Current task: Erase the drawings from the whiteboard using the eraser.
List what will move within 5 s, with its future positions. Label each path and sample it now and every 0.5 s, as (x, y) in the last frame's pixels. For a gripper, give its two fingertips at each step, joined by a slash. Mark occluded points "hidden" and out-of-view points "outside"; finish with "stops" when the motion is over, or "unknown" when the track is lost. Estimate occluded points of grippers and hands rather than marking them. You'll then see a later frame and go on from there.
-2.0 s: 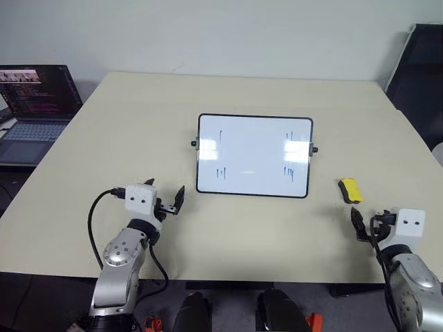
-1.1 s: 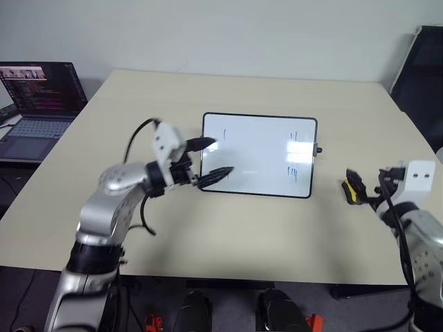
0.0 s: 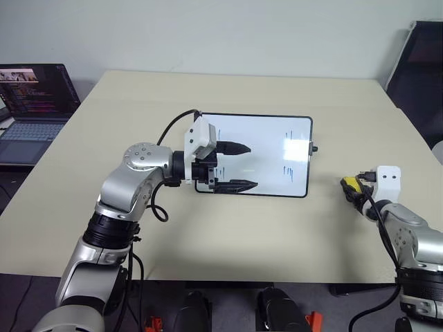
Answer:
yellow and black eraser: (352, 189) (332, 176) (308, 147) (299, 135) (293, 145) (293, 160) (302, 180) (296, 206) (296, 201) (297, 192) (298, 182)
left gripper: (251, 150)/(258, 184) (233, 144)/(247, 171) (225, 141)/(243, 164) (236, 144)/(251, 170) (240, 146)/(254, 173) (230, 155)/(245, 181) (206, 170)/(221, 195) (211, 182)/(225, 210) (215, 189)/(227, 218) (220, 189)/(231, 218) (225, 188)/(236, 218)
right gripper: (341, 181)/(359, 179) (319, 169)/(338, 167) (295, 143)/(313, 141) (289, 136)/(305, 130) (284, 147)/(299, 140) (281, 161)/(298, 154) (285, 176)/(303, 172) (279, 203)/(297, 199) (280, 200)/(296, 194) (284, 193)/(299, 186) (289, 185)/(303, 177)

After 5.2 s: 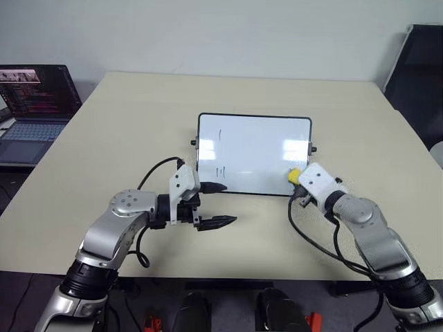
yellow and black eraser: (298, 178) (298, 170) (294, 184) (278, 185) (273, 174) (268, 162) (230, 135) (224, 133) (226, 134) (245, 155) (260, 180)
left gripper: (227, 188)/(237, 218) (227, 190)/(237, 220) (222, 188)/(233, 216) (196, 167)/(215, 188) (187, 155)/(209, 175) (178, 144)/(204, 162) (177, 151)/(201, 168) (175, 153)/(198, 172) (175, 159)/(197, 177) (172, 174)/(192, 193) (167, 181)/(187, 200)
right gripper: (291, 183)/(304, 174) (290, 174)/(303, 165) (286, 187)/(299, 179) (264, 186)/(279, 178) (258, 174)/(274, 167) (253, 163)/(269, 155) (220, 139)/(234, 129) (217, 139)/(228, 127) (218, 138)/(231, 127) (231, 157)/(246, 147) (244, 181)/(260, 172)

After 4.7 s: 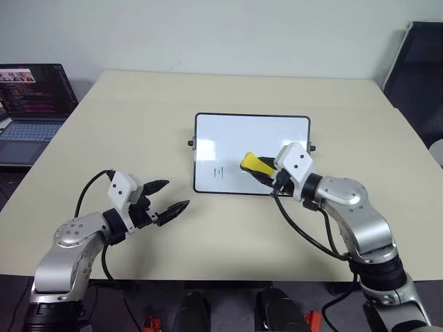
yellow and black eraser: (258, 165) (262, 190) (256, 188) (240, 182) (227, 165) (223, 165) (228, 171) (232, 163) (231, 175) (259, 161) (329, 182)
left gripper: (170, 181)/(190, 201) (165, 181)/(186, 200) (163, 182)/(183, 202) (168, 183)/(188, 203) (175, 183)/(194, 204) (175, 184)/(194, 205) (175, 185)/(193, 205) (178, 186)/(195, 207) (181, 185)/(198, 206) (201, 169)/(217, 194) (265, 170)/(271, 203)
right gripper: (240, 166)/(258, 157) (246, 192)/(262, 183) (241, 189)/(255, 179) (230, 186)/(241, 173) (221, 172)/(228, 157) (217, 172)/(220, 157) (222, 178)/(226, 163) (226, 170)/(227, 155) (224, 181)/(224, 166) (249, 163)/(262, 154) (319, 180)/(337, 177)

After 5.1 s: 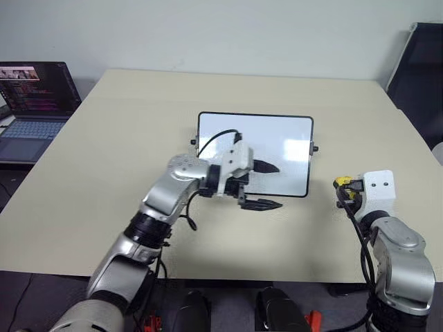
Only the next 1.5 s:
left gripper: (280, 171)/(283, 205) (263, 165)/(271, 195) (228, 156)/(244, 179) (183, 156)/(208, 170)
right gripper: (335, 185)/(353, 183) (330, 186)/(356, 186) (324, 185)/(360, 185) (325, 188)/(367, 190)

